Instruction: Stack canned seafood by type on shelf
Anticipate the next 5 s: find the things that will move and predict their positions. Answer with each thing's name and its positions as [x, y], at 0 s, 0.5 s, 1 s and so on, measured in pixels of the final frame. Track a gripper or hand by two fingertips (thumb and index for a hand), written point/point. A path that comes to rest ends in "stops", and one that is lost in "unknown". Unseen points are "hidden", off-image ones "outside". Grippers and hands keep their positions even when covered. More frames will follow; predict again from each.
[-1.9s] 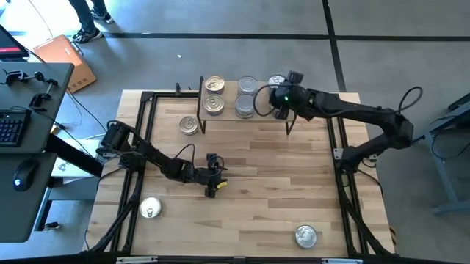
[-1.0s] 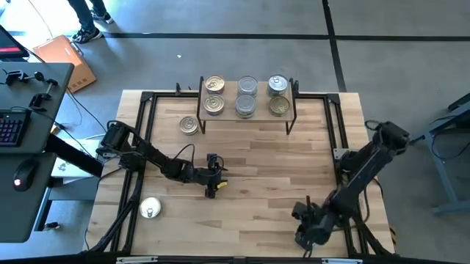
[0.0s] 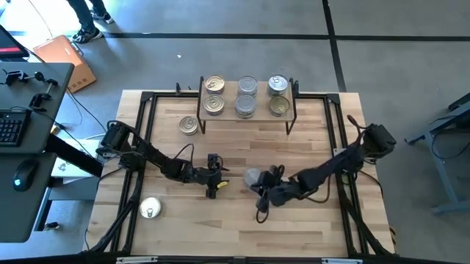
silver can: [253, 178] [251, 175] [246, 176] [240, 179] [236, 181] [236, 183] [235, 186] [236, 186] [240, 186] [247, 184] [248, 196]
robot's left gripper: [229, 171]/[229, 181] [230, 171]/[229, 181] [234, 177]/[232, 186] [237, 179]/[233, 186] [235, 175]/[232, 183] [234, 179]/[233, 185] [234, 179]/[233, 185] [234, 178]/[233, 184] [235, 179]/[234, 187] [241, 179]/[241, 188] [240, 177]/[239, 186]
robot's right gripper: [251, 188]/[251, 187] [242, 185]/[244, 175] [243, 179]/[243, 179] [235, 186]/[235, 186] [233, 186]/[233, 186] [231, 185]/[232, 185] [233, 192]/[233, 179] [235, 193]/[234, 181] [239, 190]/[239, 184] [248, 189]/[247, 182] [250, 201]/[248, 194]

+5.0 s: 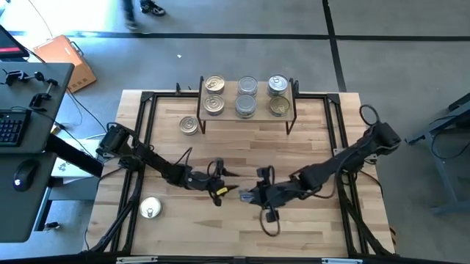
silver can: [248, 196] [270, 153] [277, 117] [279, 103] stops
gold-lidded can: [151, 208] [151, 208] [151, 208] [151, 208] [151, 208] [151, 208] hidden hidden hidden [206, 180] [211, 177]
robot's left gripper: [240, 177]/[239, 186] [238, 176]/[237, 186] [238, 177]/[237, 187] [238, 177]/[237, 187] [237, 177]/[237, 187] [237, 176]/[237, 186] [219, 172]/[220, 183] [169, 193]/[171, 200] [147, 206]/[148, 208] [185, 193]/[185, 194] [198, 184]/[198, 184]
robot's right gripper: [250, 201]/[248, 194] [269, 162]/[270, 155] [274, 116]/[274, 110] [274, 110]/[275, 102] [275, 111]/[277, 99] [269, 124]/[274, 112] [245, 173]/[246, 161] [228, 192]/[229, 181] [226, 193]/[226, 182] [225, 186]/[225, 176] [228, 169]/[227, 159]

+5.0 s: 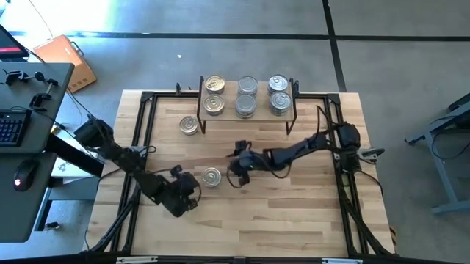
gold-lidded can: [211, 177] [212, 176] [213, 175] [214, 174] [214, 175] [213, 177] [215, 178] [217, 178] [222, 180] [218, 177] [217, 176]
robot's left gripper: [198, 184]/[198, 184] [203, 169]/[203, 169] [195, 173]/[195, 173] [200, 178]/[200, 178] [204, 193]/[204, 195] [210, 186]/[208, 192] [210, 178]/[209, 185] [205, 178]/[205, 185] [216, 183]/[214, 187] [215, 184]/[215, 184] [217, 180]/[217, 180]
robot's right gripper: [228, 169]/[227, 159] [227, 184]/[225, 174] [217, 193]/[215, 185] [215, 182]/[215, 182] [212, 182]/[212, 182] [212, 184]/[212, 184] [210, 186]/[210, 186] [211, 183]/[211, 183] [228, 198]/[228, 191] [234, 206]/[233, 199] [244, 202]/[244, 196]

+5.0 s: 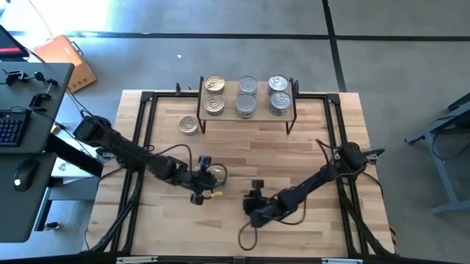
gold-lidded can: [217, 176] [218, 177] [218, 178] [220, 180] [220, 166] [212, 93] [215, 72] [214, 85] [209, 81] [213, 81] [214, 83]
hand on the right: outside outside outside outside outside outside [237, 257]/[234, 243] [234, 263]/[231, 253] [229, 263]/[225, 255] [235, 260]/[229, 243] [236, 260]/[230, 242]
robot's left gripper: [217, 180]/[217, 180] [217, 179]/[217, 179] [218, 179]/[218, 179] [219, 178]/[219, 178] [199, 174]/[199, 175] [205, 174]/[205, 174] [208, 154]/[208, 155] stops
robot's right gripper: [244, 202]/[244, 196] [231, 195]/[232, 185] [224, 187]/[222, 175] [221, 183]/[221, 176] [218, 179]/[219, 170] [209, 95]/[211, 86] [217, 76]/[218, 68] [215, 90]/[215, 81] [210, 86]/[210, 78] [212, 84]/[213, 74] [212, 91]/[213, 77]

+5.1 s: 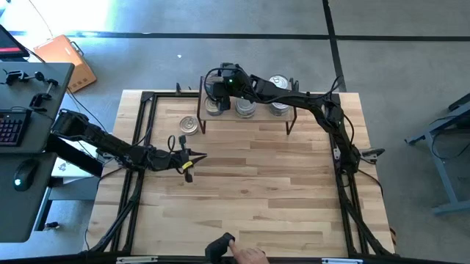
gold-lidded can: [189, 125] [189, 125] [189, 125] [189, 125] [189, 125] [189, 125] [194, 143] [199, 162] [202, 172] [204, 174] [210, 177]
robot's left gripper: [207, 155]/[207, 156] [207, 155]/[207, 156] [207, 155]/[207, 156] [204, 151]/[204, 152] [186, 140]/[186, 140] [189, 128]/[189, 128] [189, 137]/[189, 137] [195, 169]/[195, 169] [192, 182]/[192, 182] [198, 176]/[198, 176] [193, 168]/[193, 168]
robot's right gripper: [212, 92]/[213, 77] [214, 95]/[215, 80] [213, 91]/[215, 75] [209, 105]/[210, 88] [220, 170]/[215, 155] [233, 177]/[232, 162] [234, 181]/[234, 165] [233, 184]/[232, 169] [222, 181]/[221, 167] [213, 163]/[214, 157] [229, 182]/[229, 178]

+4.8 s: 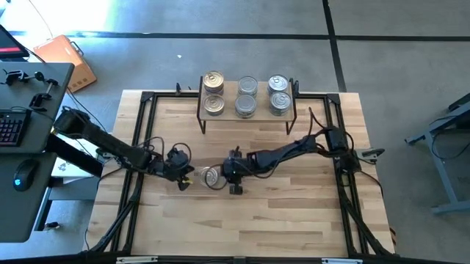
gold-lidded can: [209, 177] [210, 178] [210, 180] [211, 181] [211, 181] [211, 180] [213, 174] [215, 168] stops
robot's left gripper: [195, 170]/[195, 170] [191, 185]/[191, 185] [201, 178]/[201, 178] [201, 165]/[201, 165] [194, 179]/[194, 179] [201, 181]/[201, 181] [203, 171]/[203, 171] [201, 172]/[201, 172] [211, 167]/[209, 176] [213, 163]/[212, 174] [214, 166]/[213, 174]
robot's right gripper: [224, 177]/[225, 173] [224, 167]/[224, 163] [218, 170]/[218, 166] [228, 184]/[228, 180] [227, 188]/[226, 178] [219, 187]/[215, 181] [218, 183]/[218, 183] [217, 175]/[217, 175] [214, 174]/[214, 174] stops

